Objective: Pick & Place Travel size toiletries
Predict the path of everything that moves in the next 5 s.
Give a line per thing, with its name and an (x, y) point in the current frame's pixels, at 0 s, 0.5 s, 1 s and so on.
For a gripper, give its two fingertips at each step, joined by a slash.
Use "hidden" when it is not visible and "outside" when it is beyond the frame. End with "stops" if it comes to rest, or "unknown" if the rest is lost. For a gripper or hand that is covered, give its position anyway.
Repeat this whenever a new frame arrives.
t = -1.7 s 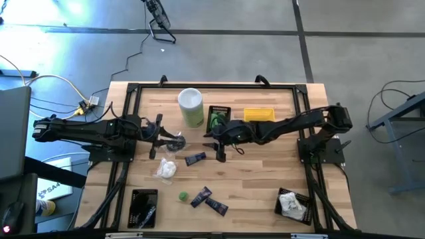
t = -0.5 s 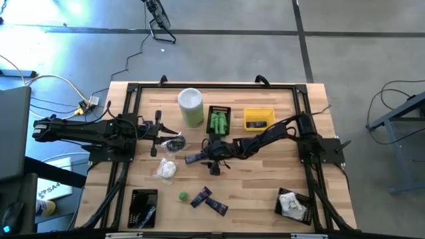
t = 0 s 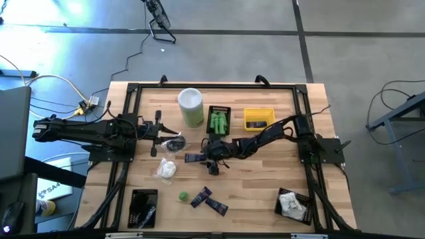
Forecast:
dark blue toiletry tube: (195, 158) (195, 158) (195, 158) (195, 158) (194, 158) (197, 154) (221, 133) (243, 120) (252, 122) hidden hidden
robot's right gripper: (200, 163)/(201, 153) (202, 163)/(202, 153) (202, 163)/(202, 153) (202, 163)/(202, 156) (202, 163)/(202, 158) (202, 158)/(203, 153) (222, 140)/(223, 134) (252, 127)/(256, 122) (265, 124)/(266, 123) (258, 120)/(258, 120) (238, 126)/(238, 126)

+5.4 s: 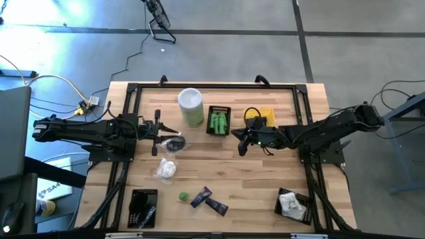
robot's left gripper: (178, 132)/(178, 135) (178, 132)/(178, 135) (178, 133)/(178, 135) (178, 134)/(178, 136) (177, 135)/(177, 138) (174, 141)/(174, 143) (168, 157)/(168, 159) (160, 167)/(160, 168) (155, 165)/(156, 167) (156, 162)/(160, 168) (157, 159)/(162, 165)
robot's right gripper: (231, 132)/(232, 132) (222, 139)/(222, 138) (223, 142)/(223, 142) (230, 146)/(230, 146) (239, 141)/(239, 141) stops

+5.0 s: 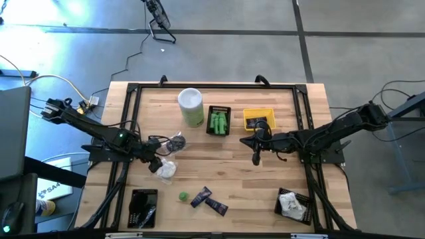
white item in clear wrapper: (166, 169) (166, 169) (166, 169) (166, 169) (168, 166) (174, 163) (177, 159) (183, 147) (190, 144) (199, 141) (202, 140)
robot's left gripper: (157, 159)/(162, 165) (158, 162)/(163, 167) (160, 163)/(163, 167) (161, 165)/(162, 166) (162, 166)/(162, 166) (168, 161)/(168, 161) (173, 158)/(173, 158) (179, 149)/(179, 149) (183, 146)/(183, 146) (195, 144)/(195, 144) (196, 139)/(196, 139)

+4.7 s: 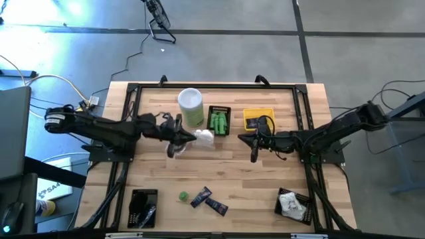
white item in clear wrapper: (203, 138) (202, 141) (205, 140) (205, 140) (205, 140) (209, 138) (212, 138) (213, 138) (213, 137) (217, 137) (234, 141)
robot's left gripper: (197, 139)/(197, 139) (196, 140)/(196, 140) (198, 137)/(198, 137) (198, 137)/(198, 137) (198, 137)/(198, 137) (201, 135)/(201, 135) (206, 136)/(206, 136) (206, 137)/(206, 137) (206, 137)/(206, 137) (206, 136)/(205, 140) (204, 136)/(203, 141)
robot's right gripper: (238, 136)/(238, 136) (234, 137)/(234, 137) (233, 135)/(233, 135) (219, 147)/(221, 138) (211, 151)/(213, 141) (211, 151)/(213, 141) (212, 149)/(214, 142) (213, 147)/(214, 145) (213, 146)/(213, 146) (213, 146)/(213, 146) (223, 145)/(223, 145)

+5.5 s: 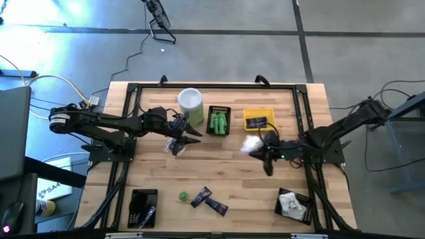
white item in clear wrapper: (252, 145) (274, 179) (288, 201) (294, 203) (294, 206) stops
robot's right gripper: (249, 153)/(249, 153) (276, 188)/(276, 188) (298, 210)/(298, 210) (310, 212)/(310, 212) (307, 207)/(307, 207) (311, 205)/(311, 205) (304, 208)/(309, 204) (307, 208)/(312, 205) (308, 207)/(310, 206) (273, 178)/(273, 178) (258, 151)/(258, 151)

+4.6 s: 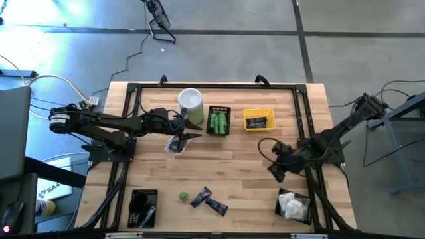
robot's left gripper: (202, 130)/(202, 135) (202, 132)/(202, 136) (202, 141)/(202, 146) (194, 150)/(195, 155) (184, 157)/(185, 163) (176, 159)/(177, 164) (172, 157)/(174, 161) (172, 155)/(173, 160) (175, 152)/(176, 156) (177, 152)/(178, 156) (177, 154)/(177, 154)
robot's right gripper: (269, 170)/(269, 170) (255, 150)/(255, 150) (250, 141)/(250, 141) (242, 134)/(242, 134) (236, 136)/(236, 136) stops

